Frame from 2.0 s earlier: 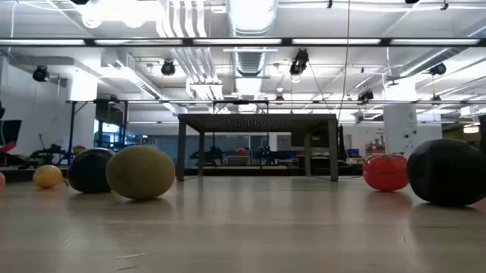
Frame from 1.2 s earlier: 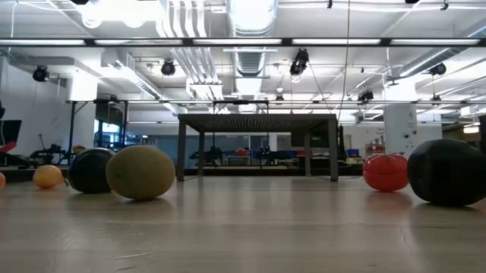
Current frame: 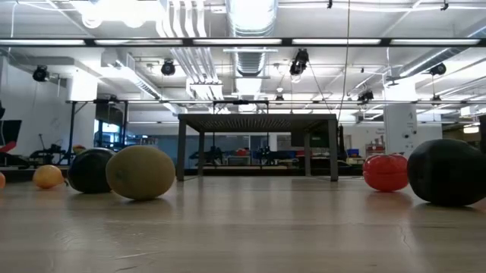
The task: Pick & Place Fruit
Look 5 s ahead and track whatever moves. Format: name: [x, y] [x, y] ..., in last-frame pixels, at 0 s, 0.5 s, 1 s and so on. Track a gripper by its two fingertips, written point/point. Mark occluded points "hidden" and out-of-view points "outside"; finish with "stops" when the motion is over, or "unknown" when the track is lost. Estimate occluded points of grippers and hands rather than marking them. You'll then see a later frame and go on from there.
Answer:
robot's left gripper: outside outside [110, 20]/outside outside outside outside outside outside outside outside outside
robot's right gripper: outside outside [372, 18]/[370, 21] [372, 28]/[372, 28] [373, 34]/[373, 34] stops

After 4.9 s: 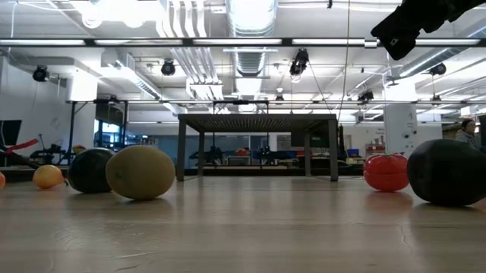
dark red colander: hidden hidden hidden hidden hidden hidden [15, 34] [54, 44] [119, 60] [184, 76] [186, 68]
robot's left gripper: outside outside outside outside outside outside outside [37, 61]/[37, 60] [132, 84]/[133, 83] [152, 88]/[154, 87] [142, 74]/[143, 72]
robot's right gripper: [373, 35]/[373, 35] [373, 36]/[373, 36] [373, 36]/[373, 36] [373, 36]/[373, 36] [373, 36]/[373, 36] [373, 36]/[373, 36] [373, 35]/[373, 35] [353, 33]/[353, 33] [323, 53]/[323, 53] [301, 55]/[302, 60] [293, 23]/[286, 35]

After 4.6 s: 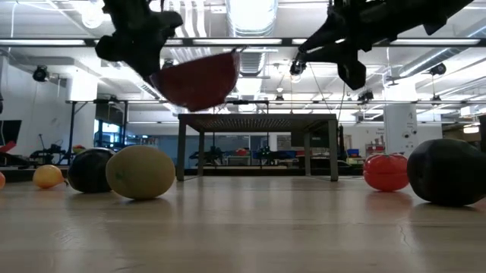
dark red colander: [197, 79] [184, 65] [171, 51] [161, 40] [160, 41] [160, 41] [160, 41] [161, 39] [167, 53] [190, 49] [216, 37]
robot's left gripper: [154, 83]/[156, 82] [139, 75]/[140, 73] [132, 73]/[133, 71] [131, 72]/[133, 70] [130, 73]/[131, 71] [131, 73]/[132, 71] [130, 73]/[131, 71] [133, 72]/[134, 70] [136, 74]/[140, 65] [125, 77]/[129, 68] [128, 74]/[131, 68]
robot's right gripper: [298, 51]/[299, 59] [290, 19]/[282, 26] [261, 4]/outside [221, 5]/outside [218, 4]/outside [217, 1]/outside outside outside outside [233, 3]/[233, 3] outside

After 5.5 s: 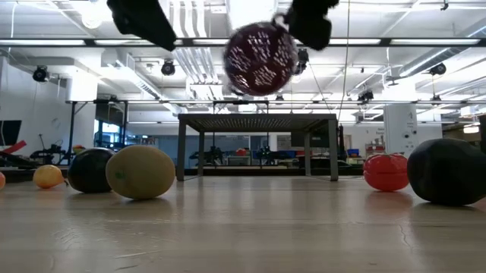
dark red colander: [260, 59] [276, 80] [284, 89] [286, 94] stops
robot's left gripper: [174, 49]/[176, 42] [188, 26]/[189, 14] [174, 11]/outside [174, 5]/outside stops
robot's right gripper: [287, 23]/[287, 23] [294, 48]/[294, 48] [298, 59]/[298, 59] [301, 68]/[301, 68] [301, 72]/[301, 72] [300, 73]/[300, 73] [303, 81]/[303, 80] [305, 80]/[305, 79] [307, 81]/[307, 79] [308, 84]/[307, 76] [308, 85]/[306, 74]

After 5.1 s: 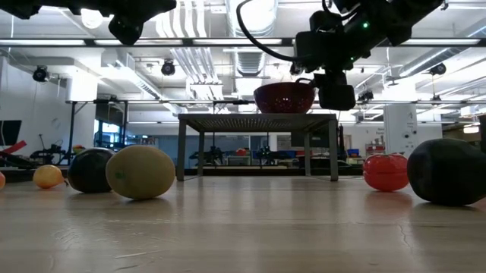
robot's right gripper: [307, 85]/[306, 73] [309, 83]/[308, 71] [312, 79]/[310, 65] [313, 69]/[313, 56] [321, 57]/[323, 44] [322, 44]/[329, 35] [308, 29]/[310, 28] [363, 61]/[362, 62] [349, 57]/[349, 59] [330, 43]/[331, 48] [351, 71]/[348, 82]

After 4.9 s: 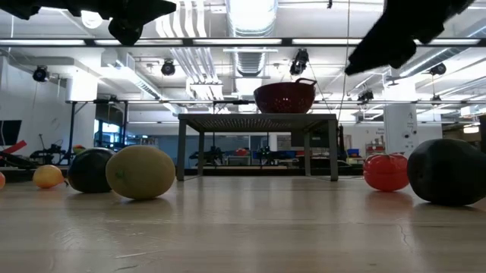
robot's left gripper: [174, 9]/outside [174, 10]/outside [174, 10]/outside [173, 13]/outside [173, 13]/outside [173, 13]/outside [173, 13]/outside [174, 11]/outside [174, 11]/outside [173, 24]/[174, 15] [173, 25]/[174, 16]
robot's right gripper: [350, 64]/[347, 74] [359, 96]/[359, 108] [408, 122]/[405, 128] [468, 133]/[458, 139] [482, 164]/[475, 167] [484, 182]/[479, 183] [484, 193]/[483, 192] [483, 192]/[480, 191] [480, 191]/[478, 191] [478, 191]/[476, 190] [473, 185]/[470, 185]

